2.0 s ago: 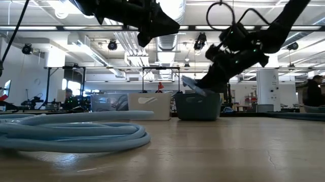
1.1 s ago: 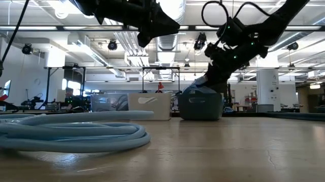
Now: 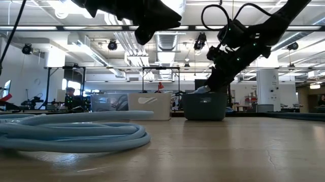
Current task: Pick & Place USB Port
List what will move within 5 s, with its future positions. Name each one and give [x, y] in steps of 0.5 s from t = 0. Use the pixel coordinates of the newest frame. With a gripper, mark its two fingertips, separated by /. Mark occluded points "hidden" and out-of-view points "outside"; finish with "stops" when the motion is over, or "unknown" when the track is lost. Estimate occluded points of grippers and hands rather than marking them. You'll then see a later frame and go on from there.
light blue coiled USB cable: [72, 132] [72, 132] [72, 132] [72, 132] [80, 129] [121, 112] [161, 96] [174, 88] [179, 87] [183, 84] [186, 82]
robot's left gripper: [178, 25]/[179, 21] [160, 50]/[159, 45] [133, 62]/[130, 56] [121, 98]/[116, 92] [114, 127]/[108, 123] [122, 129]/[120, 129] [160, 79]/[160, 80] [168, 69]/[168, 70] [171, 65]/[171, 65] stops
robot's right gripper: [201, 91]/[202, 92] [203, 81]/[204, 82] [202, 71]/[203, 74] [203, 72]/[203, 74] [202, 71]/[202, 74] [202, 68]/[201, 72] [193, 51]/[191, 58] [183, 54]/[181, 63] [177, 67]/[175, 75] [178, 72]/[178, 73] [180, 75]/[180, 75]

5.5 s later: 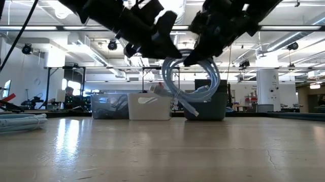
light blue coiled USB cable: [190, 79] [209, 62] [220, 53] [226, 67] [215, 84] [209, 88] [209, 87] [207, 92] [203, 91] [200, 91] [202, 98]
robot's left gripper: [172, 58]/[178, 57] [176, 46]/[182, 45] [175, 49]/[180, 48] [175, 50]/[180, 48] stops
robot's right gripper: [185, 64]/[185, 64] [206, 50]/[206, 50] [222, 42]/[222, 42] [229, 57]/[229, 57] [217, 75]/[217, 75] [204, 84]/[206, 83] [198, 77]/[203, 75] [194, 70]/[197, 71] [197, 84]/[200, 83] [187, 65]/[188, 67] [195, 76]/[197, 77]

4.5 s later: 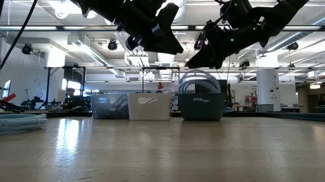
light blue coiled USB cable: [200, 91] [202, 98] stops
light blue coiled USB cable: [15, 123] [15, 123] [15, 123] [15, 123] [18, 123] [40, 117] [105, 88] [156, 66] [153, 75] [155, 76] [160, 74]
robot's left gripper: [174, 52]/[179, 50] [174, 52]/[179, 50] [136, 65]/[138, 63] [44, 98]/[43, 99] [13, 123]/[9, 125] [54, 115]/[54, 116] [144, 51]/[145, 51] [137, 60]/[138, 60] [137, 67]/[138, 68] [134, 68]/[135, 69] [140, 63]/[141, 63]
robot's right gripper: [187, 65]/[188, 67] [195, 76]/[197, 77] [201, 54]/[202, 56] [202, 53]/[203, 56] [203, 54]/[203, 56] [203, 54]/[203, 56] [197, 57]/[198, 59] [181, 55]/[182, 58] [169, 57]/[169, 62] [168, 51]/[169, 56] [167, 53]/[168, 59]

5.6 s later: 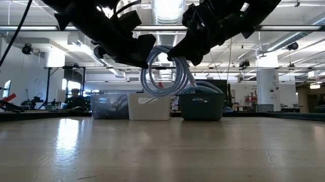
light blue coiled USB cable: [166, 71] [168, 73] [177, 71] [190, 65] [194, 61] [198, 57] [200, 64] [201, 88] [201, 95] stops
robot's right gripper: [168, 56]/[168, 59] [175, 61]/[175, 61] [177, 61]/[177, 61] [203, 54]/[204, 53] [204, 57]/[204, 57] [192, 44]/[192, 45] [205, 54]/[206, 54] [200, 83]/[201, 82] [202, 90]/[203, 89] stops

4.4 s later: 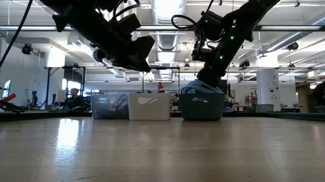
robot's left gripper: [141, 68]/[147, 69] [141, 68]/[147, 69] [141, 68]/[147, 69] [141, 68]/[147, 69] [140, 51]/[145, 51] [107, 26]/[109, 26] [87, 50]/[89, 50] [88, 41]/[88, 40] [82, 41]/[81, 39] [80, 38]/[80, 36] [80, 36]/[80, 35]
robot's right gripper: [202, 90]/[203, 88] [202, 89]/[203, 88] [201, 90]/[204, 87] [195, 75]/[198, 72] [220, 46]/[221, 45] [249, 33]/[250, 34] [260, 37]/[261, 38] [271, 26]/[270, 29] [271, 20]/[269, 23] [256, 18]/[256, 23] [251, 13]/[249, 19]

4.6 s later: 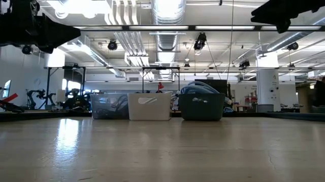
robot's left gripper: [80, 38]/[80, 36] [80, 36]/[80, 35] [79, 32]/[77, 31] [78, 38]/[76, 36] [78, 42]/[76, 41] stops
robot's right gripper: [252, 17]/[251, 21] [255, 11]/[252, 17] [258, 19]/[255, 24] [256, 26]/[254, 31] [252, 39]/[250, 43] [252, 47]/[250, 52] stops

